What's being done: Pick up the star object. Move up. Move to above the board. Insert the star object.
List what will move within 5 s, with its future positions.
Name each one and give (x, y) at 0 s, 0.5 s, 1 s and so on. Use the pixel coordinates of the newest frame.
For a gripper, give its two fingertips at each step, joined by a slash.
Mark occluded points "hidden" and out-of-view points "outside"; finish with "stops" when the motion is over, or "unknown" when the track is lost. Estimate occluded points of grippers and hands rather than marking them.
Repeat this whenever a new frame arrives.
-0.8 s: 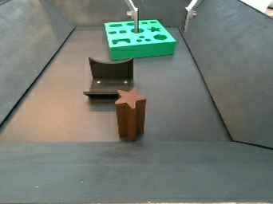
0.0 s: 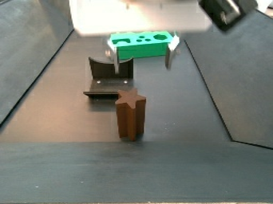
brown star peg: (131, 115) (131, 115) (131, 115) (133, 115) (132, 115) (130, 113) (127, 98) (116, 69) (99, 36) hidden hidden
gripper: (121, 68)/(164, 67) (120, 89)/(163, 88) (111, 108)/(155, 105) (121, 116)/(146, 114) (123, 116)/(142, 115) (122, 112)/(141, 111) (119, 96)/(140, 95) (106, 69)/(130, 70) (88, 30)/(117, 32) outside outside

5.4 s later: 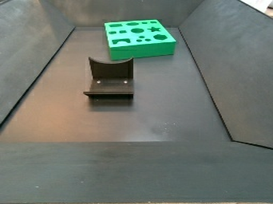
brown star peg: hidden hidden hidden hidden hidden hidden (155, 4) (154, 9) (154, 13) (155, 16) (157, 17)
gripper: outside outside outside outside outside outside outside (150, 0)/(159, 2) (151, 10)/(159, 12) (151, 13)/(159, 15) (154, 14)/(161, 16)

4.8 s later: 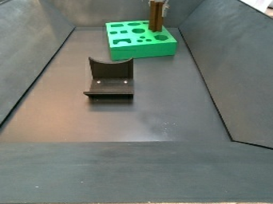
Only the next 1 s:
brown star peg: (156, 16) (158, 19) (154, 23)
gripper: (153, 13)/(161, 16) (155, 18)/(162, 20) (152, 23)/(158, 26)

